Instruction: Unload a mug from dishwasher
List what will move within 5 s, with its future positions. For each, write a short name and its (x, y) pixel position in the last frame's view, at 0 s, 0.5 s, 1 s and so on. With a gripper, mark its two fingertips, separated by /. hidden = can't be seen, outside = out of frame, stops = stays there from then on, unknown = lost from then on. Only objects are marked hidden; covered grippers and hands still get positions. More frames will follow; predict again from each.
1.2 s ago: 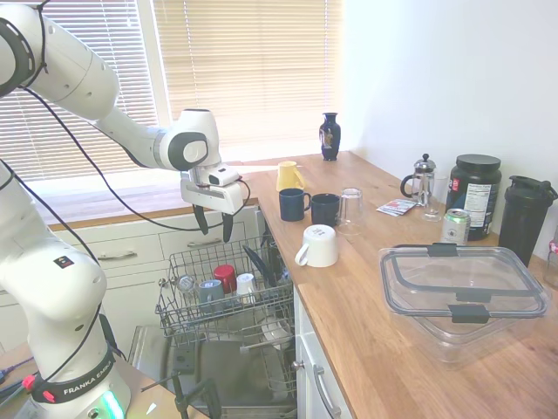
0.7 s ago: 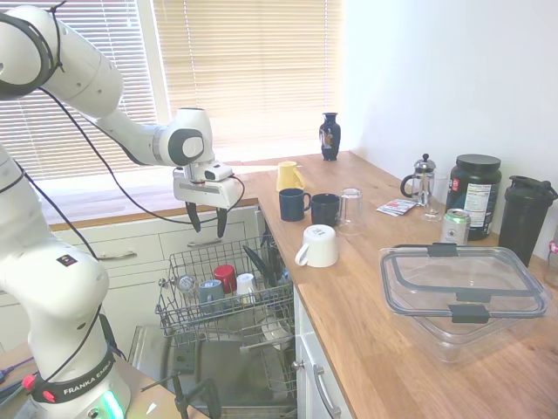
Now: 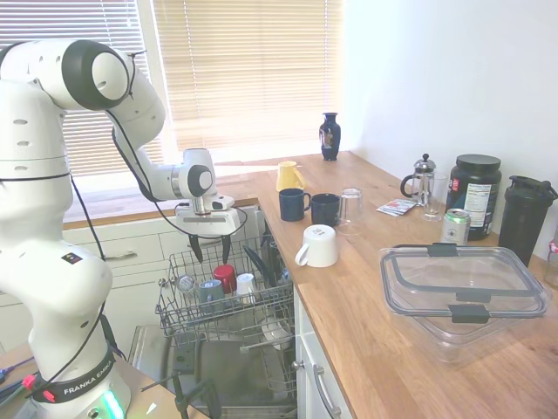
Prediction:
grey-blue mug: (211, 296) (211, 296) (211, 296) (211, 296) (211, 296) (211, 296) (210, 296) (210, 296) (212, 290) (214, 283) (215, 277)
gripper: (227, 262)/(204, 261) (225, 275)/(202, 276) (225, 285)/(201, 286) (227, 297)/(203, 298) (226, 302)/(202, 303) (224, 305)/(200, 306) (225, 306)/(201, 307) (219, 308)/(204, 308) (214, 307)/(210, 307) (215, 304)/(213, 304) (216, 290)/(214, 290)

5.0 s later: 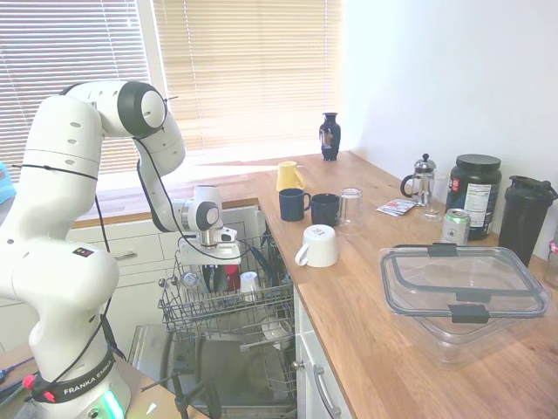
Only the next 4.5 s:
grey-blue mug: (215, 277) (220, 250) (226, 223) (241, 212) (260, 220) (272, 229) (286, 225) (290, 222) stops
gripper: (216, 290)/(214, 290) (219, 263)/(217, 263) (223, 234)/(221, 234) (238, 222)/(236, 222) (257, 229)/(255, 228) (263, 242)/(261, 241) (280, 237)/(279, 237) (283, 236)/(281, 235) (284, 232)/(282, 231) (290, 210)/(277, 207)

